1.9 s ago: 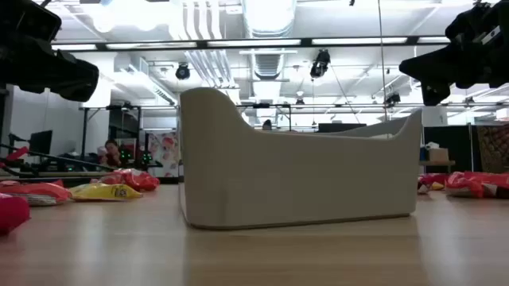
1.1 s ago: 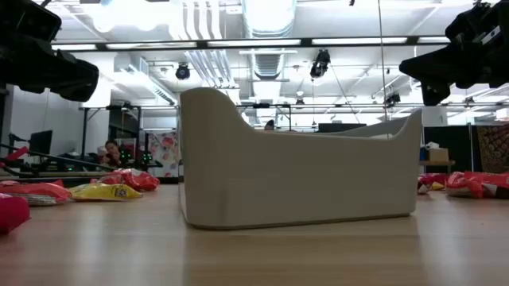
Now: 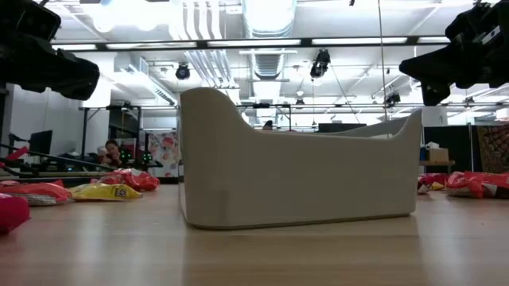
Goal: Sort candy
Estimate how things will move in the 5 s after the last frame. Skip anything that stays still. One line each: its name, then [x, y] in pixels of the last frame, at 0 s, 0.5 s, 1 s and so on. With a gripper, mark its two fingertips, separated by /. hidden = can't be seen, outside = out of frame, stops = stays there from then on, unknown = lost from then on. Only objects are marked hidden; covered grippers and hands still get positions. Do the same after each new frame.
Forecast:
dark red candy packet: [417, 185] [417, 185] [417, 185] [417, 185] [417, 185] [417, 185] [415, 184] [393, 151] [334, 78] [314, 94] hidden
robot's left gripper: [96, 73]/[96, 73] outside [122, 19]/[122, 19] [134, 42]/[134, 42] [137, 49]/[137, 49] [137, 55]/[137, 55] [137, 55]/[137, 55] [137, 55]/[137, 55] [138, 47]/[138, 47] stops
robot's right gripper: [400, 78]/[399, 79] [398, 64]/[397, 66] [391, 82]/[391, 85] [406, 149]/[407, 151] [420, 150]/[428, 152] [417, 179]/[438, 179] [419, 188]/[422, 187] [394, 146]/[395, 146] [323, 74]/[323, 74] [319, 105]/[318, 105] [309, 116]/[302, 115]

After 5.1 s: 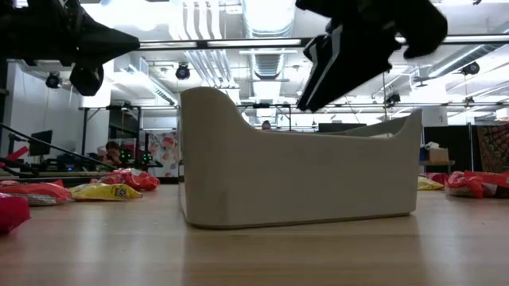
red candy packet: [140, 180] [140, 180] [140, 180] [141, 181] [142, 182] [143, 184] [171, 141] [198, 98] [226, 56] [237, 82] [240, 97]
robot's left gripper: [139, 44]/[139, 44] [145, 71]/[145, 71] [126, 107]/[125, 107] [140, 148]/[137, 156] [141, 171]/[137, 180] [140, 183]/[138, 187] [151, 158]/[151, 158] [192, 78]/[192, 78] [230, 53]/[230, 53] [240, 87]/[240, 87] [238, 99]/[240, 95]
robot's right gripper: [310, 106]/[302, 106] [340, 84]/[333, 89] [334, 68]/[329, 75] [336, 73]/[330, 79] [338, 76]/[332, 83] [341, 74]/[335, 81] [347, 70]/[340, 78] [345, 70]/[338, 77] [338, 70]/[332, 76] stops

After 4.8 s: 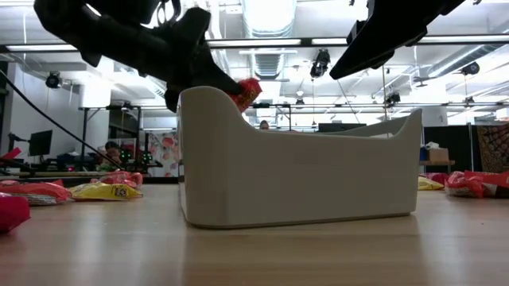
yellow candy packet: [422, 184] [422, 184] [422, 184] [422, 184] [422, 184] [421, 184] [416, 184] hidden [351, 90] [323, 82] [318, 123]
robot's left gripper: [240, 94]/[240, 93] [237, 100]/[241, 93] [207, 81]/[206, 78] [189, 75]/[188, 74] [187, 87]/[187, 87] [190, 86]/[190, 86] [191, 84]/[192, 83] [198, 71]/[198, 67] [209, 54]/[210, 47] [189, 69]/[189, 61] [179, 70]/[178, 60]
robot's right gripper: [338, 70]/[333, 76] [336, 70]/[332, 77] [381, 112]/[387, 116] [401, 135]/[417, 134] [401, 172]/[422, 172] [407, 186]/[426, 186] [408, 181]/[409, 181] [383, 140]/[383, 140] [346, 84]/[347, 84] [330, 89]/[330, 89] [326, 126]/[327, 126]

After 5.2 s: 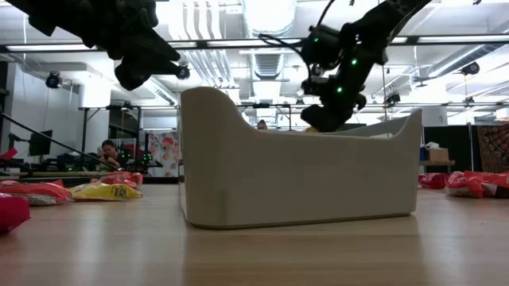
red candy packet: [29, 188] [29, 188] [29, 188] [29, 188] [29, 188] [29, 188] [28, 183] [60, 138] [142, 89] [221, 110] hidden
robot's left gripper: [179, 70]/[178, 60] [179, 73]/[179, 64] [170, 87]/[170, 78] [132, 102]/[124, 80] [20, 153]/[21, 138] [13, 190]/[9, 189] [13, 197]/[10, 198] [34, 156]/[34, 155] [163, 56]/[163, 55] [241, 103]/[241, 102] [234, 145]/[234, 145]
robot's right gripper: [321, 136]/[322, 136] [307, 144]/[313, 140] [300, 114]/[307, 115] [310, 84]/[314, 91] [313, 77]/[315, 85] [313, 78]/[315, 85] [313, 78]/[315, 85] [324, 87]/[325, 93] [331, 93]/[331, 97] [346, 104]/[344, 106] [330, 110]/[331, 110]

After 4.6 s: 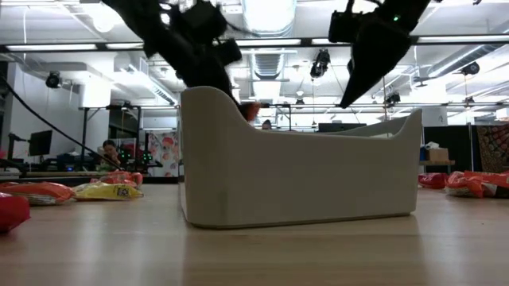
robot's left gripper: [244, 120]/[244, 120] [235, 145]/[235, 144] [236, 144]/[234, 143] [237, 104]/[234, 101] [225, 81]/[225, 79] [221, 57]/[222, 54] [229, 56]/[230, 54] [229, 59]/[230, 56] [229, 59]/[230, 56] [230, 57]/[231, 54] [229, 45]/[229, 41]
robot's right gripper: [342, 105]/[341, 106] [330, 112]/[332, 111] [331, 112]/[333, 114] [348, 106]/[351, 115] [421, 108]/[428, 119] outside outside outside outside outside [445, 72]/[445, 72]

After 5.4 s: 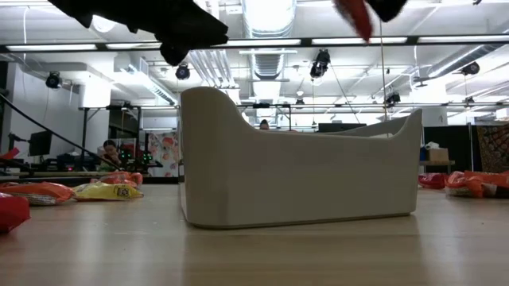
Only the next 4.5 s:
red candy packet: [352, 9] [323, 79] [311, 129] hidden hidden hidden hidden hidden hidden hidden
yellow candy packet: [104, 191] [104, 191] [104, 191] [104, 191] [104, 191] [104, 189] [127, 130] [179, 16] [210, 2] [224, 6]
robot's left gripper: [225, 37]/[225, 31] [197, 36]/[196, 27] [149, 83]/[147, 75] [122, 106]/[118, 99] [123, 158]/[113, 158] [115, 194]/[110, 199] [122, 165]/[122, 165] outside outside outside
robot's right gripper: outside [309, 59]/[309, 59] [309, 96]/[307, 97] [310, 67]/[302, 74] [326, 44]/[316, 53] [329, 47]/[319, 56] [329, 48]/[319, 56] [253, 5]/[254, 14] outside outside

